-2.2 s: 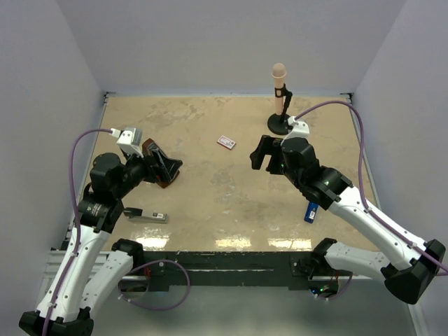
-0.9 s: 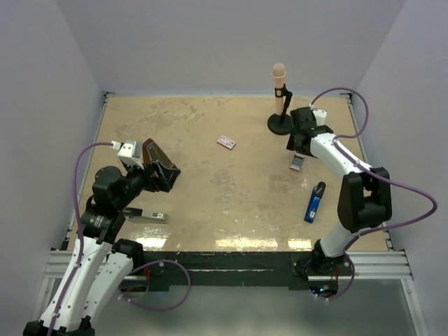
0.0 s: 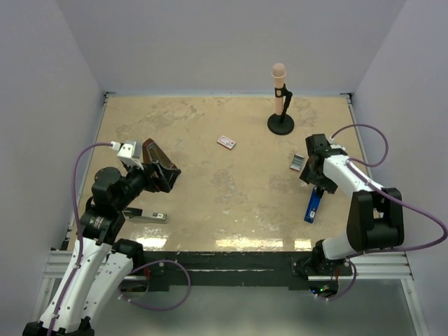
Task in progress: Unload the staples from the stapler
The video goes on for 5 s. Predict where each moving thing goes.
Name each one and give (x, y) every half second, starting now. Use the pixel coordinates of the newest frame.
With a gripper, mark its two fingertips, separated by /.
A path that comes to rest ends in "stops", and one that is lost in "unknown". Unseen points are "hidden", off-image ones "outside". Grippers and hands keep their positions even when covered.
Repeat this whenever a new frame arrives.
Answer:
blue stapler: (314, 202) (310, 199) (282, 188) (252, 180) (244, 184) (242, 187) (239, 190) (236, 193) (233, 191) (224, 184) (222, 183)
robot's left gripper: (158, 165)/(179, 169) (158, 165)/(179, 169) (163, 167)/(181, 170) (183, 166)/(194, 166) (213, 165)/(224, 165) (225, 167)/(234, 167) (233, 171)/(236, 171) (233, 176)/(233, 176) (231, 175)/(231, 175) (210, 155)/(210, 155) (210, 142)/(211, 142)
robot's right gripper: (310, 183)/(330, 191) (315, 186)/(321, 188) (301, 165)/(308, 167) (248, 165)/(254, 164) (240, 168)/(246, 167) (240, 172)/(246, 170) (237, 175)/(243, 173) (234, 175)/(246, 172) (235, 176)/(240, 174) (244, 183)/(250, 181) (246, 209)/(256, 208)

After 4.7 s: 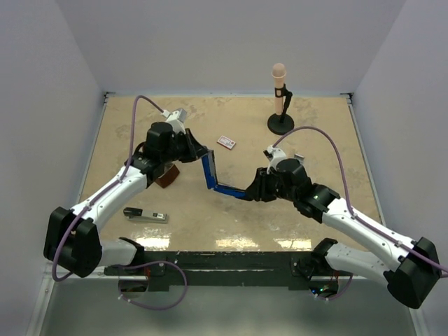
blue stapler: (220, 181) (223, 184) (224, 191) (225, 194) (226, 197) (228, 201) (233, 204) (253, 198) (265, 194) (262, 201) (261, 200)
robot's left gripper: (207, 150)/(207, 150) (212, 146)/(212, 146) (214, 156)/(214, 156) (214, 158)/(215, 158) (214, 160)/(214, 161) (214, 160)/(215, 161) (210, 144)/(215, 147) (182, 156)/(200, 162) (157, 164)/(179, 170) (153, 163)/(176, 168) (151, 163)/(174, 167)
robot's right gripper: (246, 192)/(252, 191) (241, 203)/(256, 199) (227, 198)/(236, 183) (223, 208)/(225, 194) (223, 205)/(223, 198) (224, 204)/(224, 200) (228, 207)/(230, 204) (244, 195)/(251, 194) (260, 189)/(268, 188) (260, 196)/(267, 194) (262, 197)/(268, 194)

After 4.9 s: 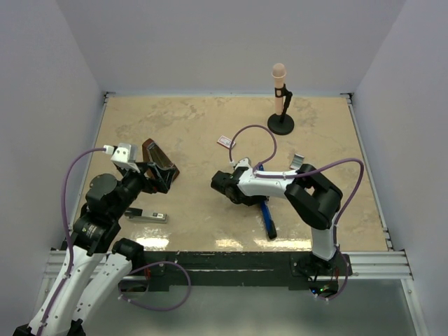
blue stapler: (265, 202) (246, 192) (229, 197) (212, 202) (213, 200) (216, 193) (216, 192) (239, 188) (265, 183) (304, 180) (319, 183)
robot's left gripper: (151, 162)/(174, 167) (158, 166)/(179, 169) (182, 161)/(198, 167) (198, 164)/(204, 170) (201, 167)/(204, 168) (200, 168)/(203, 167) (200, 168)/(203, 167) (199, 170)/(207, 168) (186, 165)/(199, 163) (172, 170)/(188, 169) (162, 171)/(179, 169)
robot's right gripper: (262, 197)/(268, 194) (243, 184)/(251, 182) (216, 195)/(221, 192) (207, 206)/(209, 201) (207, 201)/(213, 192) (214, 194)/(224, 186) (216, 193)/(220, 189) (222, 193)/(225, 190) (251, 182)/(255, 181) (304, 174)/(309, 175) (318, 181)/(322, 183)

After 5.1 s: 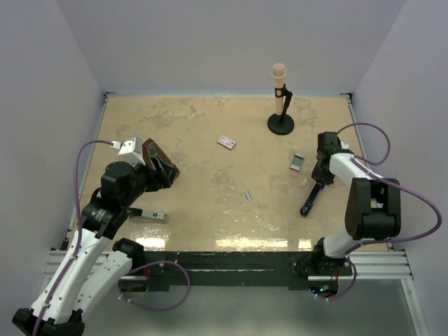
grey and black stapler: (146, 216) (146, 216) (146, 216) (146, 216) (146, 216) (152, 216) (173, 215) (193, 203) (197, 198) stops
robot's left gripper: (159, 171)/(177, 169) (148, 180)/(166, 172) (138, 185)/(155, 172) (117, 198)/(126, 182) (114, 205)/(122, 188) (114, 204)/(122, 189) (130, 187)/(140, 177) (156, 188)/(163, 182) (170, 184)/(176, 180) (173, 188)/(177, 183) (176, 189)/(180, 185)
robot's right gripper: (320, 181)/(324, 182) (315, 172)/(327, 176) (247, 166)/(259, 163) (189, 205)/(200, 192) (154, 221)/(162, 205) (150, 219)/(153, 212) (180, 220)/(183, 215) (199, 210)/(203, 205) (201, 203)/(206, 199) stops

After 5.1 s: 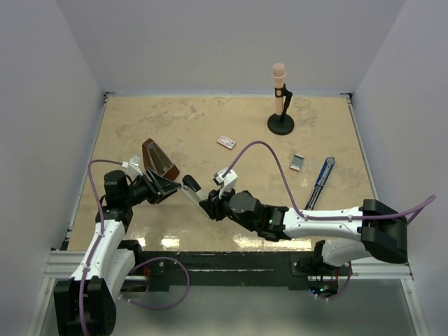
grey and black stapler: (197, 197) (195, 196) (193, 201) (192, 201) (192, 201) (196, 201) (201, 202) (202, 199) (202, 201) stops
robot's left gripper: (176, 189)/(180, 185) (179, 189)/(182, 185) (182, 188)/(182, 188) (181, 189)/(181, 189) (182, 190)/(183, 190) (182, 190)/(182, 190) (182, 182)/(182, 182) (178, 170)/(178, 170) stops
robot's right gripper: (200, 202)/(205, 199) (197, 202)/(202, 198) (193, 208)/(202, 201) (179, 186)/(196, 174) (181, 192)/(189, 184) (192, 188)/(198, 184) (222, 202)/(227, 199) (232, 231)/(244, 225) (216, 215)/(230, 202) (203, 209)/(214, 192) (201, 207)/(210, 194)

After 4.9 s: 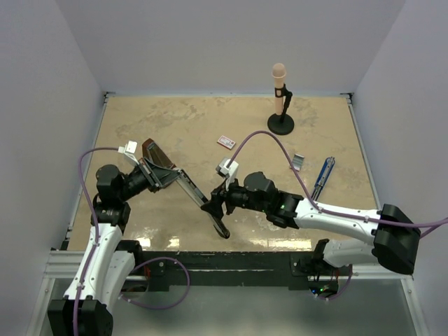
grey and black stapler: (204, 203) (203, 200) (204, 197) (206, 200) (209, 202) (211, 204) (213, 204) (216, 205) (217, 205) (215, 187) (218, 194)
strip of staples: hidden hidden hidden hidden hidden hidden hidden hidden hidden (214, 167) (229, 172)
robot's left gripper: (180, 172)/(180, 172) (178, 171)/(178, 171) (175, 174)/(180, 168) (176, 175)/(181, 169) (176, 174)/(180, 168) (174, 170)/(182, 167) (172, 170)/(180, 167) (170, 171)/(178, 167) (169, 171)/(178, 167) stops
robot's right gripper: (201, 207)/(211, 193) (202, 200)/(205, 197) (203, 197)/(206, 194) (204, 197)/(207, 193) (215, 203)/(218, 199) (208, 200)/(211, 198) (215, 200)/(217, 201) (216, 202)/(218, 205) (216, 198)/(217, 203) (214, 180)/(214, 185) (217, 189)/(217, 194)

